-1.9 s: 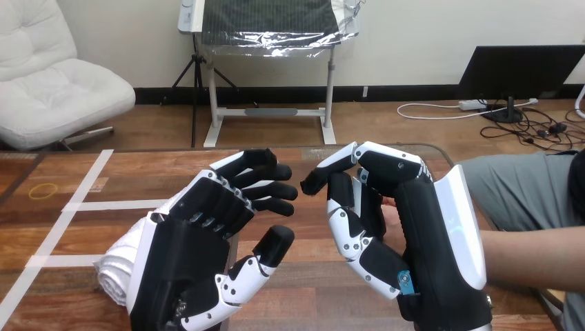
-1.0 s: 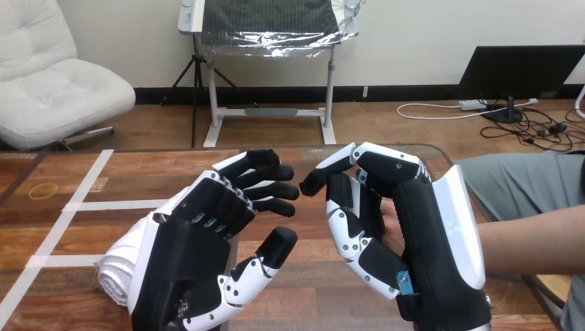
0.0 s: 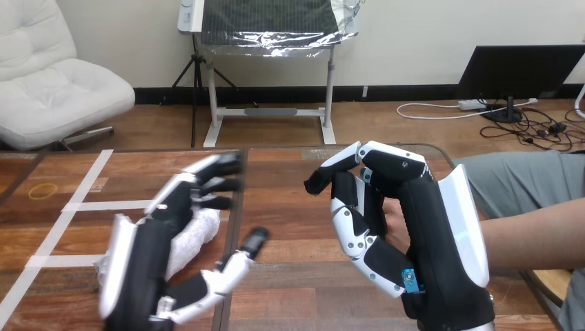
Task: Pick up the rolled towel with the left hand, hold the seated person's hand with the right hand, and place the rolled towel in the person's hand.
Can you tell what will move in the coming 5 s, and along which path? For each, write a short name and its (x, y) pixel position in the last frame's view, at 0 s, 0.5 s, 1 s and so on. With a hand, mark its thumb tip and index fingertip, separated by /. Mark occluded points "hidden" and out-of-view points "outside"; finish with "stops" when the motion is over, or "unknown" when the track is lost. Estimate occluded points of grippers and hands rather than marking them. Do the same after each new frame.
left robot hand: (263, 232)/(239, 159) (258, 233)/(226, 156) (252, 233)/(213, 152) (249, 234)/(204, 150) (249, 235)/(203, 150) (249, 237)/(203, 152) (237, 245)/(189, 160) (217, 252)/(165, 169) (207, 238)/(158, 161) (202, 228)/(154, 154) (208, 230)/(158, 159)
right robot hand: (342, 175)/(309, 188) (346, 174)/(314, 188) (351, 174)/(319, 188) (360, 170)/(327, 184) (378, 161)/(343, 174) (390, 156)/(353, 168) (394, 155)/(358, 167) stops

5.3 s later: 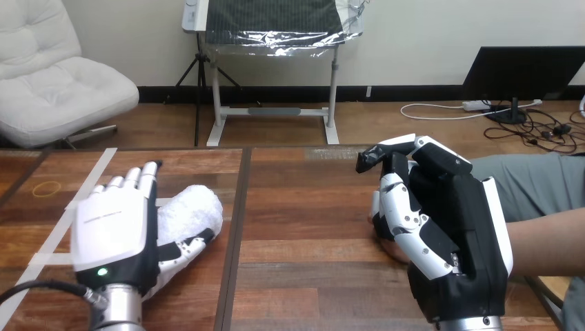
left robot hand: (212, 231)/(161, 163) (227, 237)/(175, 169) (227, 243)/(175, 178) (230, 247)/(176, 186) (232, 251)/(178, 192) (224, 259)/(172, 198) (211, 259)/(165, 201) (195, 258)/(157, 202) (180, 261)/(151, 203) (178, 262)/(151, 201) (183, 262)/(154, 203)
right robot hand: (395, 155)/(359, 165) (394, 155)/(358, 166) (393, 155)/(358, 167) (393, 155)/(357, 167) (394, 155)/(358, 167) (394, 155)/(359, 167) (395, 155)/(360, 167) (396, 154)/(361, 166) (398, 153)/(362, 165) (402, 152)/(368, 163) (403, 150)/(372, 160)

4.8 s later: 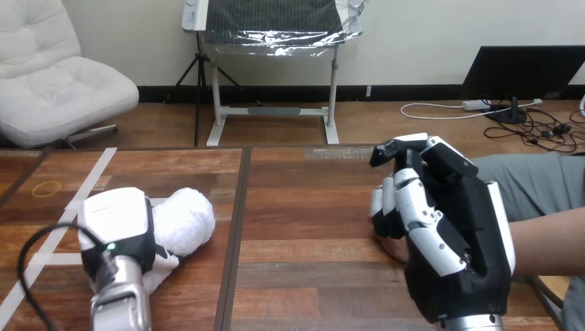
rolled white towel: (154, 243) (165, 244) (190, 247) (208, 250) (217, 246) (226, 224) (230, 214) stops
left robot hand: (178, 262)/(151, 201) (189, 262)/(159, 205) (214, 269)/(186, 207) (233, 273)/(203, 214) (246, 268)/(208, 213) (256, 247)/(209, 193) (261, 237)/(210, 184) stops
right robot hand: (407, 151)/(374, 161) (397, 149)/(368, 158) (380, 144)/(356, 149) (375, 148)/(360, 145) (424, 132)/(377, 142) (463, 137)/(395, 167) (493, 144)/(408, 181) (513, 148)/(417, 186) (516, 148)/(419, 186) (510, 147)/(420, 188) (505, 146)/(422, 189)

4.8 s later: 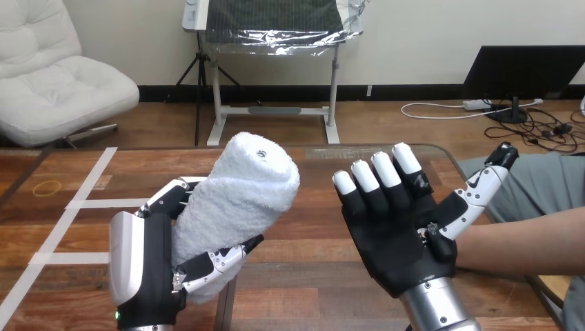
left robot hand: (263, 238)/(209, 185) (264, 238)/(210, 185) (264, 238)/(210, 185) (264, 238)/(210, 185) (260, 237)/(207, 184) (255, 234)/(202, 182) stops
right robot hand: (508, 146)/(423, 189) (501, 146)/(421, 190) (495, 146)/(420, 190) (457, 141)/(417, 188) (444, 134)/(419, 182) (447, 128)/(424, 170) (462, 125)/(424, 143) (488, 123)/(414, 105) (510, 127)/(401, 80) (511, 128)/(401, 84) (509, 126)/(401, 85)

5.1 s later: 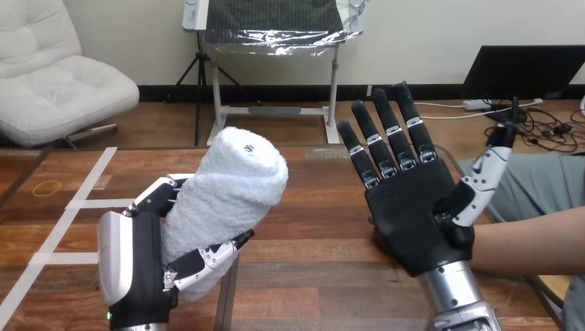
rolled white towel: (220, 211) (219, 222) (217, 235) (218, 242) (223, 231) (230, 214) (235, 206) (237, 207) stops
left robot hand: (253, 232)/(199, 181) (252, 241)/(199, 191) (250, 254)/(197, 204) (250, 260)/(197, 210) (255, 250)/(202, 200) (263, 237)/(209, 184) (268, 230)/(214, 176) (270, 232)/(216, 176) stops
right robot hand: (507, 124)/(401, 85) (452, 123)/(408, 89) (402, 154)/(415, 109) (392, 221)/(421, 141) (421, 253)/(431, 159) (442, 250)/(438, 159) (456, 250)/(446, 161) (469, 261)/(449, 175) (478, 270)/(452, 188) (481, 275)/(456, 197) (482, 280)/(460, 206)

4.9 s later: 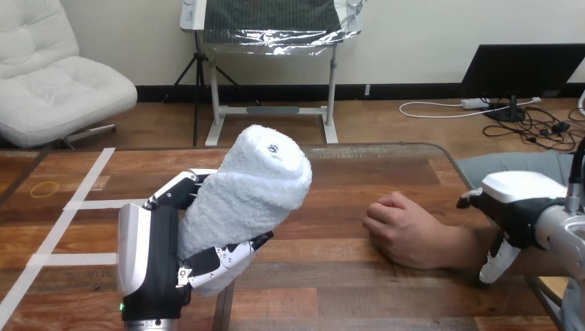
rolled white towel: (240, 208) (240, 209) (240, 209) (241, 209) (243, 209) (244, 209) (252, 207) (273, 204) (297, 202) (320, 198) (344, 191)
left robot hand: (272, 234)/(219, 177) (272, 234)/(219, 177) (272, 235)/(219, 177) (273, 235)/(220, 177) (274, 234)/(222, 177) (275, 234)/(224, 176) (280, 229)/(231, 173) (299, 224)/(253, 169) (321, 223)/(280, 165) (342, 221)/(305, 161) (366, 218)/(331, 155)
right robot hand: (483, 280)/(459, 205) (482, 281)/(463, 210) (481, 282)/(467, 215) (480, 282)/(470, 219) (478, 280)/(471, 222) (476, 278)/(472, 224) (473, 276)/(471, 224) (469, 276)/(469, 222) (466, 278)/(468, 221) (467, 279)/(469, 220) (466, 272)/(470, 215)
human hand: (381, 198)/(372, 217) (381, 199)/(372, 217) (380, 199)/(372, 218) (380, 199)/(372, 218) (381, 198)/(372, 217) (382, 197)/(373, 216) (381, 196)/(372, 215) (380, 196)/(371, 215) (374, 198)/(365, 217) (367, 202)/(350, 228) (377, 201)/(352, 232)

